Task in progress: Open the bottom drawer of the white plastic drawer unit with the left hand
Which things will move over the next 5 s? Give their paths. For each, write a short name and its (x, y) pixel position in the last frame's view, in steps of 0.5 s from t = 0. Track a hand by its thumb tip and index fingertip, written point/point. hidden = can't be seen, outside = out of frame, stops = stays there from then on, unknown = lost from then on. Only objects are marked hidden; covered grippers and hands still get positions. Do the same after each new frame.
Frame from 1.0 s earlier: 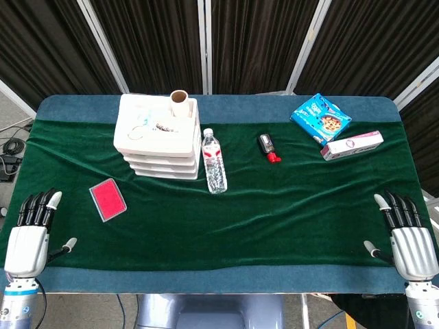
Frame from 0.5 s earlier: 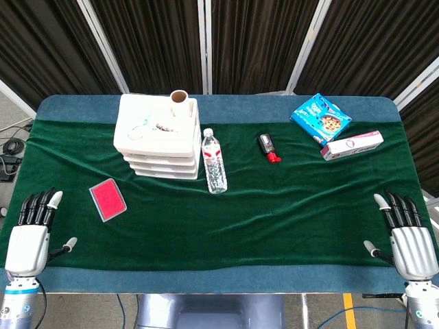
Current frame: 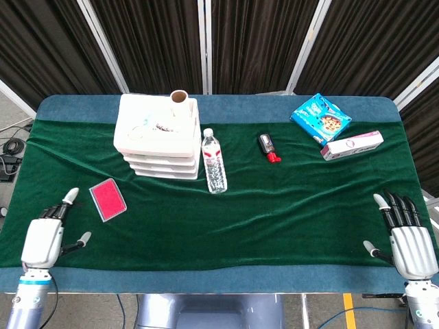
left robot hand: (89, 234)/(75, 190) (120, 228)/(129, 199) (137, 214)/(144, 187) (147, 200)/(151, 175) (154, 196)/(158, 173) (158, 193)/(162, 171) (162, 191)/(166, 169) (168, 190)/(171, 169) (168, 189)/(170, 169) (167, 190)/(167, 172) (167, 193)/(170, 175)
right robot hand: (366, 242)/(375, 195) (366, 243)/(377, 195) (368, 242)/(381, 194) (370, 241)/(384, 193) stops

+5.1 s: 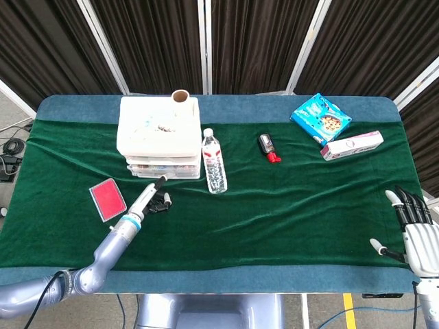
translucent white plastic drawer: (163, 152) (163, 156) (163, 156) (163, 156) (163, 156) (163, 156) (163, 156) (163, 160) (163, 168) (165, 175) (165, 177)
left robot hand: (167, 194)/(170, 175) (165, 198)/(176, 181) (159, 199)/(170, 180) (150, 199)/(158, 175) (142, 190)/(147, 166) (148, 190)/(153, 168) (153, 190)/(158, 170) (156, 192)/(161, 175) (157, 200)/(162, 184) (158, 202)/(164, 188) (158, 206)/(165, 190)

